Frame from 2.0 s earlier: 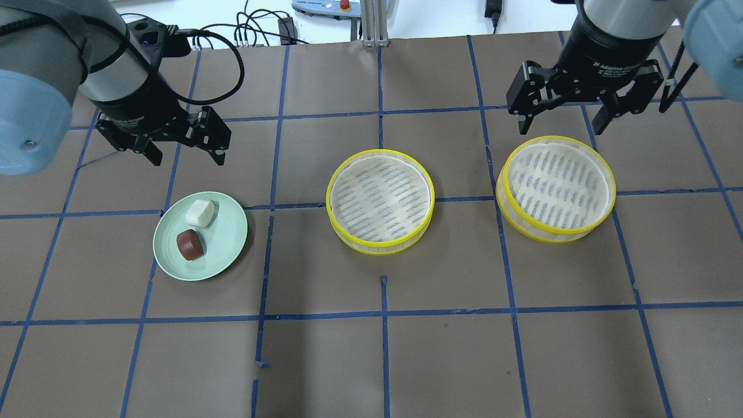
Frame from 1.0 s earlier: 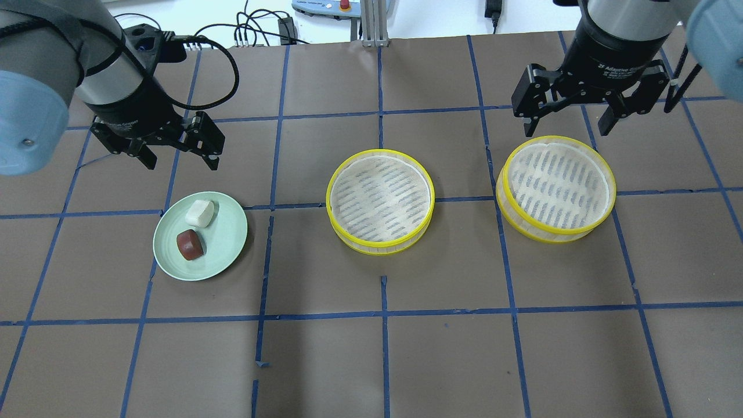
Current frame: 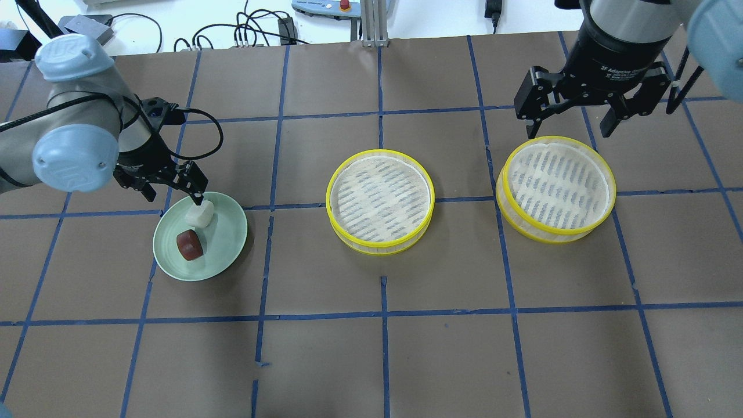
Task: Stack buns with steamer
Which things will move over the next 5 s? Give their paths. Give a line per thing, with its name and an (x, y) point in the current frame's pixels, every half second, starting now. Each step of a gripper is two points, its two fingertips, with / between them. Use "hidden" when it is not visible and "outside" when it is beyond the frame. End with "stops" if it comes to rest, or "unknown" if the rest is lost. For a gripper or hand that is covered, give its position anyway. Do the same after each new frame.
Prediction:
white bun: (200, 212) (200, 212) (207, 202) (220, 184) (253, 172) (320, 172) (364, 175) (366, 181) (370, 191) stops
yellow-rimmed steamer tray: (556, 188) (556, 188) (556, 188) (556, 188) (556, 188) (554, 188) (554, 188) (566, 173) (576, 160) (551, 155) (447, 167)
robot's left gripper: (155, 198)/(199, 201) (171, 209)/(211, 212) (186, 215)/(210, 217) (200, 197)/(204, 197) (265, 162)/(269, 162) (351, 166)/(355, 165) (371, 180)/(374, 179) (361, 184)/(387, 179) (352, 184)/(394, 175) (335, 171)/(377, 165) (246, 170)/(289, 170)
robot's right gripper: (532, 133)/(599, 131) (557, 116)/(623, 111) (585, 117)/(638, 110) (581, 162)/(622, 155) (584, 179)/(619, 173) (588, 181)/(618, 176) (604, 177)/(608, 177) (615, 162)/(618, 162) (634, 147)/(638, 146) (592, 142)/(596, 142) (508, 160)/(512, 159)

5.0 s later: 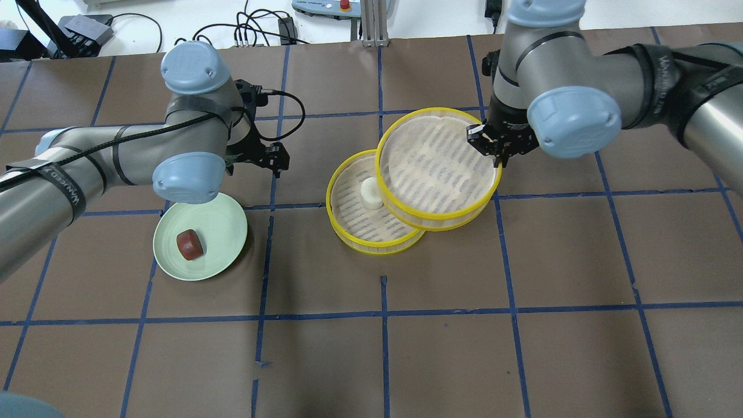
brown bun: (189, 244) (189, 244) (189, 244) (189, 244) (186, 236) (182, 213) (209, 194) (317, 173) (359, 172) (359, 178) (352, 183)
yellow-rimmed steamer tray: (438, 168) (397, 179) (382, 184) stops
robot's left gripper: (238, 172)/(280, 173) (175, 218)/(217, 220) (163, 237)/(206, 236) (169, 243)/(204, 242) (183, 239)/(189, 238) (173, 214)/(178, 214) (221, 182)/(225, 182) (314, 165)/(318, 164) (369, 171)/(373, 169) (354, 178)/(391, 158) (352, 178)/(392, 157)
robot's right gripper: (502, 162)/(506, 162) (457, 178)/(461, 179) (439, 183)/(442, 183) (437, 187)/(440, 187) (430, 187)/(447, 188) (424, 168)/(457, 171) (458, 142)/(518, 148) (497, 144)/(563, 140) (502, 146)/(569, 140) (503, 145)/(570, 139) (517, 140)/(585, 136)

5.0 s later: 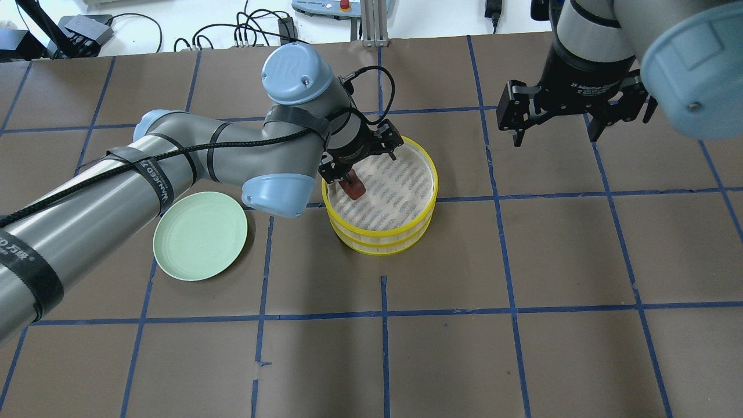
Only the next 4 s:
robot's left gripper: (352, 178)/(392, 157) (329, 165)/(373, 152) (240, 145)/(289, 143) (153, 138)/(210, 139) (152, 144)/(210, 145) (172, 147)/(228, 146) (173, 149)/(228, 148) (173, 153)/(229, 151) (174, 155)/(229, 154)

